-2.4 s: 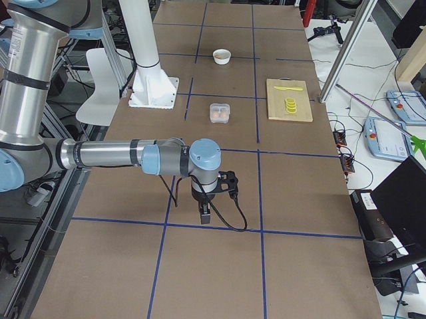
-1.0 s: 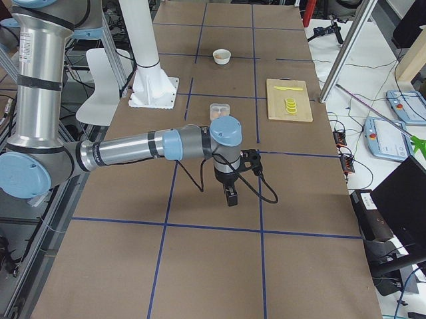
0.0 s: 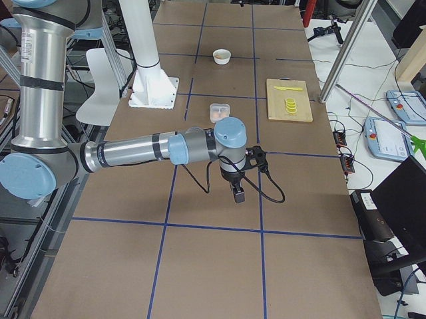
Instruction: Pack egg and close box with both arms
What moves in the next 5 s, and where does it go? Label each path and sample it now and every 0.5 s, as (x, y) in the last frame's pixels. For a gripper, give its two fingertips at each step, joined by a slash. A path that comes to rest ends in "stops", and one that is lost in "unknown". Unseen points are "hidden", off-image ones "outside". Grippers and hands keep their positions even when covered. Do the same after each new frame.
robot's left gripper: (251, 5)/(241, 9) (240, 28)/(232, 31) (231, 45)/(224, 48) (227, 54)/(221, 57) (225, 56)/(219, 58) (222, 57)/(216, 59) (222, 58)/(216, 60) (222, 58)/(216, 60) (222, 58)/(217, 60) (226, 56)/(220, 57) (231, 56)/(224, 57)

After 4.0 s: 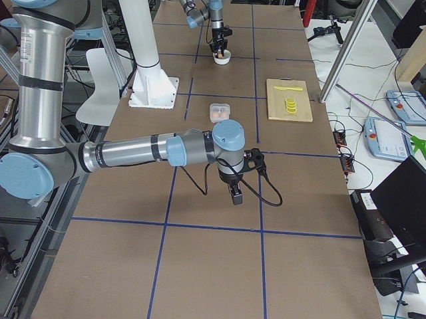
brown egg: (220, 55) (224, 57) (227, 59) (225, 69) (218, 90) (216, 99) (216, 104) (216, 108) stops
robot's left gripper: (222, 58)/(217, 60) (226, 56)/(220, 57) (231, 56)/(224, 57) (229, 71)/(222, 71) (221, 93)/(213, 94) (221, 102)/(214, 104) (223, 104)/(215, 106) (223, 104)/(215, 106) (224, 104)/(214, 106) (231, 96)/(217, 99) (244, 74)/(232, 78)

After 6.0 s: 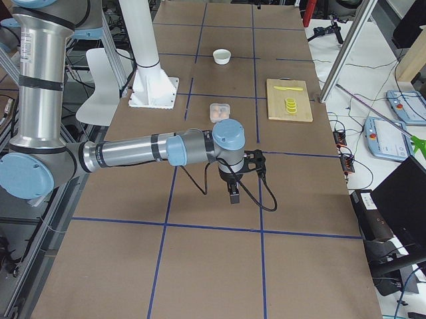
robot's left gripper: (264, 3)/(258, 12) outside/(250, 3) outside/(245, 2) outside/(245, 1) outside/(245, 1) outside/(245, 1) outside/(242, 0) stops
robot's right gripper: (231, 178)/(234, 200) (230, 173)/(234, 194) (229, 158)/(230, 170) (224, 140)/(224, 140) (223, 111)/(223, 111) (226, 109)/(226, 109) (234, 127)/(234, 128) (239, 146)/(240, 154) (239, 163)/(244, 180) (231, 187)/(236, 207) (214, 202)/(216, 224)

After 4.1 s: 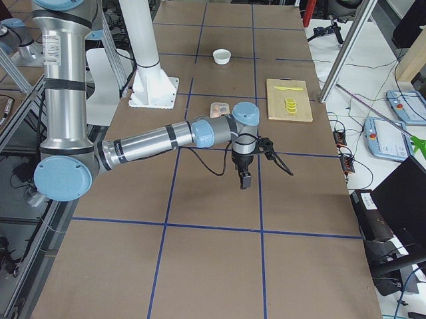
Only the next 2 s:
robot's right gripper: (238, 170)/(243, 188) (226, 193)/(230, 214) (213, 203)/(214, 226) (211, 205)/(212, 227) (210, 205)/(211, 228)

